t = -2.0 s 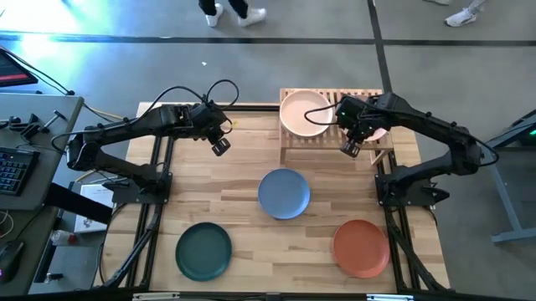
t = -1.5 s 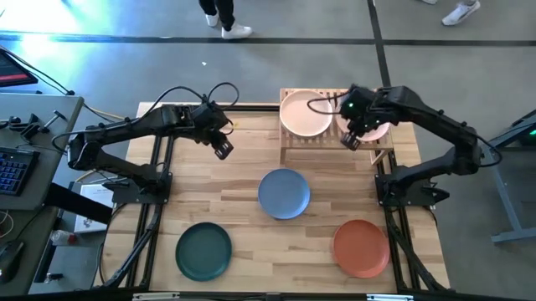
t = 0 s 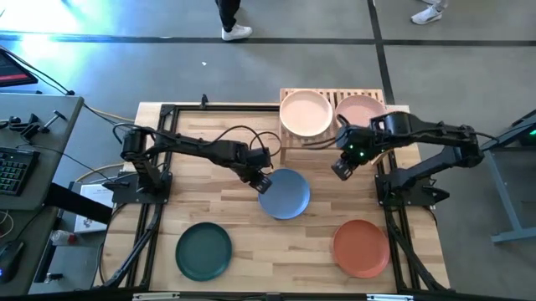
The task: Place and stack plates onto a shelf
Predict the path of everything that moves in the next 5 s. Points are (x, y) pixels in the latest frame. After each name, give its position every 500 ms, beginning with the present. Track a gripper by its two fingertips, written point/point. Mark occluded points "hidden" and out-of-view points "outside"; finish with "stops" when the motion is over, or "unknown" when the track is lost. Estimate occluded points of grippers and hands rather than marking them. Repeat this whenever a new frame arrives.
blue plate: (284, 193) (284, 193) (282, 192) (281, 202) (281, 212) (283, 206) (285, 200) (287, 196) (290, 195) (296, 196) (302, 198)
robot's left gripper: (256, 181)/(259, 184) (259, 183)/(262, 185) (260, 183)/(263, 186) (262, 186)/(263, 186) (266, 191)/(266, 191) (266, 187)/(266, 187) (267, 178)/(267, 178) (269, 173)/(269, 173) (272, 173)/(272, 173) (272, 173)/(273, 175) (277, 174)/(280, 177)
robot's right gripper: (341, 163)/(341, 163) (337, 172)/(337, 172) (335, 172)/(335, 172) (335, 172)/(335, 172) (334, 172)/(334, 172) (324, 174)/(327, 170) (312, 181)/(316, 177) (311, 185)/(315, 181) (312, 182)/(313, 181) (314, 182)/(314, 182) (322, 182)/(322, 182)

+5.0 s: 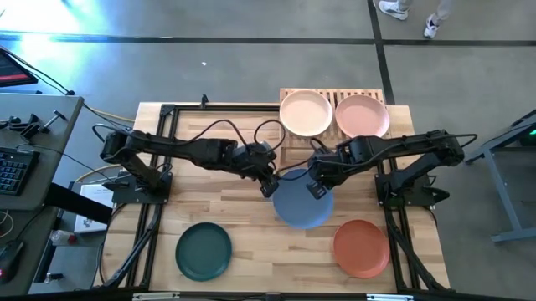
blue plate: (302, 198) (317, 174) (343, 135) (352, 125) (361, 114) (369, 102) (368, 102) (365, 110) (364, 112) stops
robot's left gripper: (277, 174)/(280, 177) (273, 159)/(275, 163) (269, 140)/(271, 144) (263, 119)/(266, 123) (258, 107)/(261, 111) (251, 95)/(253, 100) (239, 89)/(241, 94) (235, 86)/(237, 90) stops
robot's right gripper: (322, 182)/(322, 182) (338, 167)/(338, 167) (367, 127)/(367, 127) (386, 118)/(386, 118) (384, 119)/(384, 119) (391, 112)/(391, 112) (386, 113)/(386, 113) (383, 122)/(383, 122) (384, 126)/(384, 126) stops

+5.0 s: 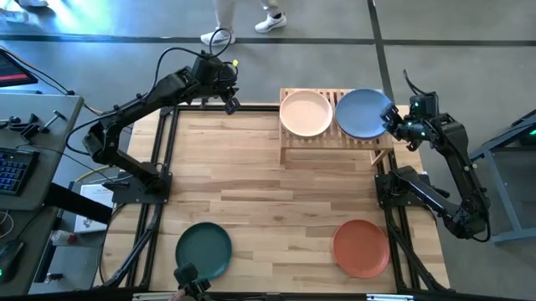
robot's left gripper: (235, 85)/(238, 89) (235, 85)/(238, 89) (236, 85)/(238, 89) (236, 85)/(238, 89) (228, 100)/(231, 103) (222, 134)/(224, 137) (210, 173)/(210, 177) (199, 200)/(198, 204) (201, 218)/(200, 222) stops
robot's right gripper: (383, 125)/(384, 126) (380, 123)/(382, 126) (382, 125)/(384, 128) (383, 128)/(386, 132) (373, 106)/(373, 107) (370, 114)/(369, 113) (366, 121)/(366, 120) (365, 122)/(365, 122) (365, 123)/(365, 123) (364, 128)/(365, 128) (364, 128)/(365, 128)

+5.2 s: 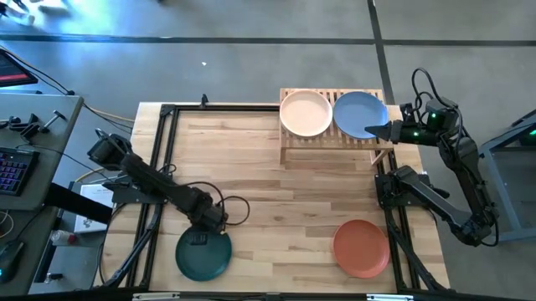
dark green plate: (204, 252) (204, 253) (218, 237) (248, 194) (273, 151) (283, 125) (277, 138) (262, 152) (263, 152) stops
robot's left gripper: (204, 223)/(204, 228) (205, 226)/(205, 226) (218, 212)/(218, 212) (241, 170)/(241, 170) (264, 119)/(264, 119) (260, 105)/(260, 105) (256, 120)/(256, 120) (239, 134)/(239, 134) (234, 137)/(234, 137) (241, 136)/(241, 136) (243, 137)/(244, 137)
robot's right gripper: (364, 128)/(365, 128) (364, 128)/(365, 129) (364, 128)/(365, 128) (375, 102)/(375, 99) (388, 75)/(388, 68) (363, 78)/(363, 71) (337, 89)/(338, 83) (305, 123)/(307, 118) (288, 144)/(291, 140) stops

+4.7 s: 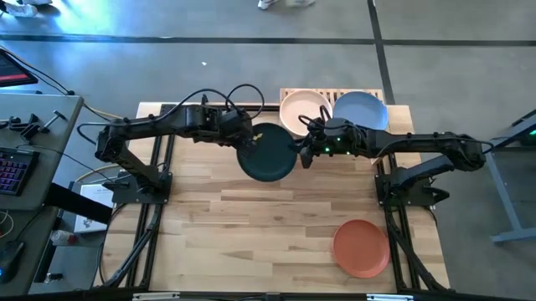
dark green plate: (266, 152) (268, 154) (270, 155) (271, 156) (274, 159) (286, 140) (329, 105) (359, 90) (365, 102) stops
robot's left gripper: (243, 136)/(243, 136) (243, 136)/(244, 137) (246, 140)/(247, 141) (247, 141)/(248, 143) (250, 138)/(253, 141) (244, 129)/(246, 133) (244, 128)/(246, 133) (239, 131)/(242, 135) (235, 133)/(238, 138) stops
robot's right gripper: (288, 145)/(290, 142) (291, 144)/(291, 144) (291, 144)/(291, 144) (292, 144)/(292, 144) (294, 146)/(294, 146) (307, 130)/(307, 130) (355, 86)/(355, 86) (385, 87)/(385, 87) (398, 95)/(398, 95) (389, 104)/(389, 104) (391, 108)/(391, 108)

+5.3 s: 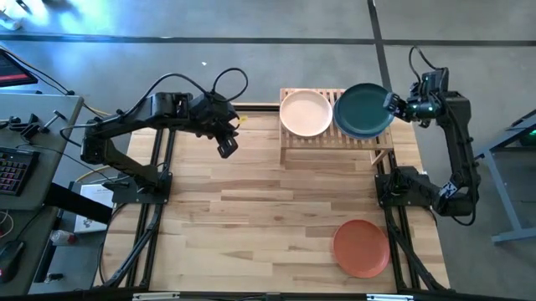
robot's right gripper: (389, 111)/(389, 111) (388, 111)/(388, 111) (388, 112)/(388, 113) (387, 113)/(387, 113) (387, 115)/(389, 116) (393, 106)/(398, 108) (386, 122)/(390, 124) (384, 138)/(386, 139) (388, 130)/(391, 129) (364, 120)/(366, 119) (346, 131)/(348, 129)

